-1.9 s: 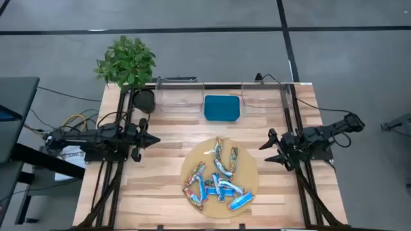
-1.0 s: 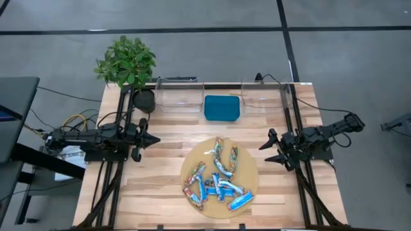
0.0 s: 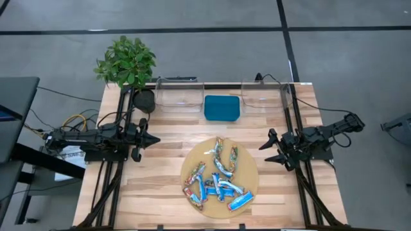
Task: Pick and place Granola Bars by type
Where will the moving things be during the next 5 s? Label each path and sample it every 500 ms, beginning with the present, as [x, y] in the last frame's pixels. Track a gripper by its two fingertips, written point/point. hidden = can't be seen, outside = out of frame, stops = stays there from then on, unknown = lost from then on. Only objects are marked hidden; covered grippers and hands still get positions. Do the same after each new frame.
blue granola bar: [240, 201] [240, 201] [240, 201] [240, 201] [240, 201] [240, 201] [240, 201] [240, 201] [240, 201] [232, 191] hidden
robot's left gripper: [160, 141]/[160, 141] [160, 135]/[160, 135] [154, 126]/[154, 126] [188, 135]/[188, 135] [205, 142]/[205, 142] [213, 139]/[213, 139] [194, 152]/[194, 152] [186, 167]/[186, 167] [184, 174]/[184, 174] [187, 173]/[187, 173] [196, 160]/[196, 160]
robot's right gripper: [264, 160]/[259, 150] [264, 160]/[259, 150] [262, 155]/[258, 144] [265, 146]/[260, 138] [273, 131]/[265, 128] [257, 150]/[257, 143] [260, 186]/[257, 175] [247, 202]/[245, 191] [248, 203]/[247, 195] [241, 196]/[241, 194] [236, 124]/[238, 122]

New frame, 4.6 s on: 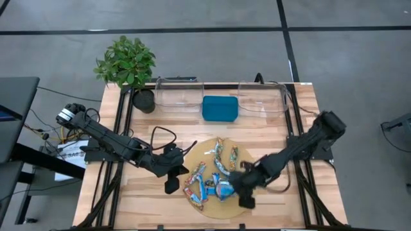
blue granola bar: [230, 188] hidden hidden hidden [263, 103] [263, 103] [263, 103] [263, 103] [263, 103] [263, 103] hidden
red and blue granola bar: [195, 173] [195, 173] [195, 173] [195, 173] [195, 173] [195, 173] [195, 173] [196, 170] [197, 163] [199, 156] [202, 145]
robot's left gripper: [189, 171]/[189, 171] [197, 154]/[197, 155] [199, 140]/[199, 140] [199, 137]/[199, 137] [199, 138]/[199, 138] [191, 160]/[191, 160] [193, 168]/[195, 173] [191, 169]/[194, 174] [193, 172]/[195, 177] [196, 167]/[196, 168] [204, 133]/[204, 134]
robot's right gripper: [236, 189]/[236, 186] [244, 113]/[246, 112] [261, 94]/[263, 94] [261, 99]/[265, 98] [249, 109]/[255, 104] [236, 146]/[239, 140] [239, 156]/[241, 151] [239, 158]/[241, 153] [240, 163]/[241, 158] [239, 160]/[240, 155] [220, 136]/[223, 132]

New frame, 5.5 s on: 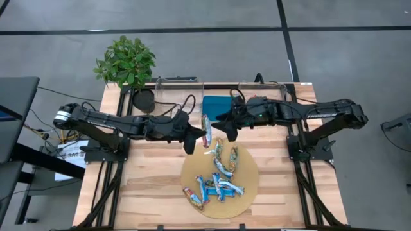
red and blue granola bar: [206, 131] [210, 129] [213, 129] [219, 131] [243, 114] [262, 98] [258, 95] [255, 94] hidden [255, 94] [255, 94]
robot's left gripper: [206, 132]/[206, 133] [210, 129]/[210, 129] [213, 130]/[213, 131] [212, 126]/[213, 129] [209, 133]/[210, 138] [206, 122]/[208, 126] [204, 116]/[206, 120] [206, 124]/[208, 128] [190, 166]/[189, 170] [185, 184]/[183, 188] [187, 189]/[185, 193]
robot's right gripper: [212, 125]/[215, 119] [210, 125]/[212, 118] [209, 121]/[210, 117] [212, 121]/[212, 120] [239, 108]/[240, 106] [259, 87]/[260, 87] [262, 84]/[266, 83] [254, 90]/[261, 86] [234, 117]/[237, 110] [232, 149]/[232, 141] [232, 153]/[232, 145]

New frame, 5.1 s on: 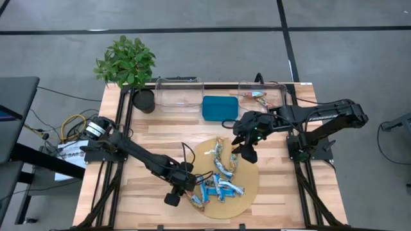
red and blue granola bar: [195, 200] [196, 201] [197, 200] [201, 138] [206, 114] [211, 109] [214, 110] [217, 112] [241, 106] [263, 98] [262, 98]
red and blue granola bar: [203, 190] [203, 190] [204, 189] [204, 170] stops
robot's left gripper: [187, 188]/[185, 193] [188, 192]/[186, 196] [188, 191]/[188, 192] [192, 151]/[192, 151] [195, 119]/[195, 119] [201, 119]/[201, 119] [201, 118]/[201, 118] [200, 118]/[201, 120] [200, 115]/[203, 120] [206, 112]/[210, 117] [201, 112]/[205, 117]
robot's right gripper: [232, 153]/[232, 145] [232, 153]/[232, 146] [231, 153]/[231, 146] [227, 143]/[229, 138] [211, 118]/[213, 114] [206, 108]/[208, 104] [205, 112]/[205, 111] [213, 114]/[214, 113] [239, 106]/[240, 105] [261, 90]/[263, 90] [263, 90]/[270, 87]

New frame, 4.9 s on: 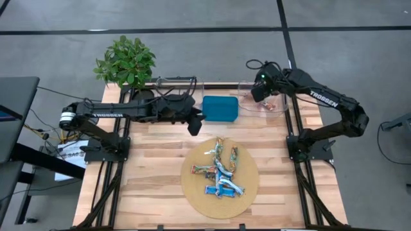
red and blue granola bar: [204, 169] [204, 169] [204, 169] [204, 169] [205, 167] [209, 153] [210, 127] [210, 114] stops
robot's left gripper: [202, 112]/[206, 116] [203, 119]/[206, 125] [195, 153]/[196, 160] [200, 166]/[201, 173] [204, 168]/[204, 175] [203, 168]/[204, 171] [207, 131]/[208, 133] [212, 116]/[213, 117] stops
robot's right gripper: [263, 90]/[269, 88] [245, 95]/[252, 90] [241, 124]/[245, 116] [240, 131]/[244, 123] [240, 131]/[244, 123] [240, 131]/[244, 123] [231, 124]/[236, 118] [219, 111]/[223, 107] [207, 115]/[210, 111] [208, 112]/[210, 110] [211, 113]/[211, 112]

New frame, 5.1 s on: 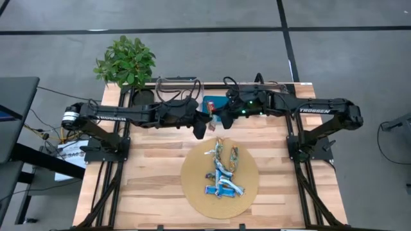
red and blue granola bar: [211, 116] [248, 107] [256, 106] stops
blue and white granola bar: [231, 186] [231, 186] [231, 186] [231, 186] [231, 186] [231, 186] [231, 186] [231, 186] [230, 185] [228, 180] [227, 164]
robot's left gripper: [209, 115]/[212, 118] [207, 113]/[211, 118] [208, 118]/[211, 124] [208, 117]/[211, 123] [207, 125]/[210, 131] [201, 139]/[203, 146] [196, 143]/[198, 149] [191, 145]/[193, 151] [191, 145]/[193, 151] [191, 145]/[193, 151] [199, 140]/[201, 146]
robot's right gripper: [213, 113]/[213, 113] [242, 103]/[242, 103] [262, 90]/[262, 90] [260, 90]/[266, 87] [241, 125]/[245, 118] [252, 170]/[254, 161] [238, 185]/[240, 178] [238, 191]/[240, 184] [230, 192]/[231, 185] [229, 187]/[229, 187] [219, 157]/[220, 156]

